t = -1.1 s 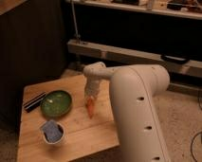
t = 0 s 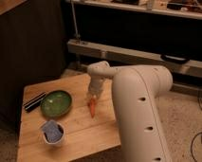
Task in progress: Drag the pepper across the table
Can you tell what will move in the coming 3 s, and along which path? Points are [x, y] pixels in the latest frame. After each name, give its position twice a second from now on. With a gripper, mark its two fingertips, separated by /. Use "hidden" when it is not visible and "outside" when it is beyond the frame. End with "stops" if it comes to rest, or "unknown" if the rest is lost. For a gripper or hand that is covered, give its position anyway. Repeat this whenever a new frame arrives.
orange-red pepper: [92, 107] [94, 107] [95, 106] [97, 106] [98, 106] [99, 106] [101, 106]
robot's right gripper: [94, 101]/[92, 101] [94, 101]/[92, 101] [96, 101]/[94, 101] [97, 101]/[96, 101] [99, 101]/[97, 101] [99, 101]/[98, 101] [102, 101]/[100, 101]

